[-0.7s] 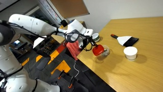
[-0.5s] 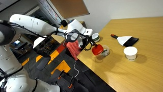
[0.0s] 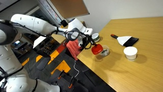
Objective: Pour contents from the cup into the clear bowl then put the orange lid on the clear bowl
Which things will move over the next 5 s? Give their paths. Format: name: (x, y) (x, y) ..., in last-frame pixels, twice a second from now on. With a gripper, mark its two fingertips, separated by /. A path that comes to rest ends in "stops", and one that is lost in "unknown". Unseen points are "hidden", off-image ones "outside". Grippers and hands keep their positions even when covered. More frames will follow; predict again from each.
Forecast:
orange lid: (97, 49) (98, 48) (99, 48) (101, 48) (103, 48) (104, 48) (104, 49) stops
gripper: (96, 45)/(96, 45) (97, 45)/(96, 45) (98, 44)/(98, 43) (101, 44)/(101, 44) (102, 44)/(102, 44) (103, 44)/(103, 44) (103, 45)/(103, 44) (102, 46)/(102, 45) (102, 45)/(102, 45) stops

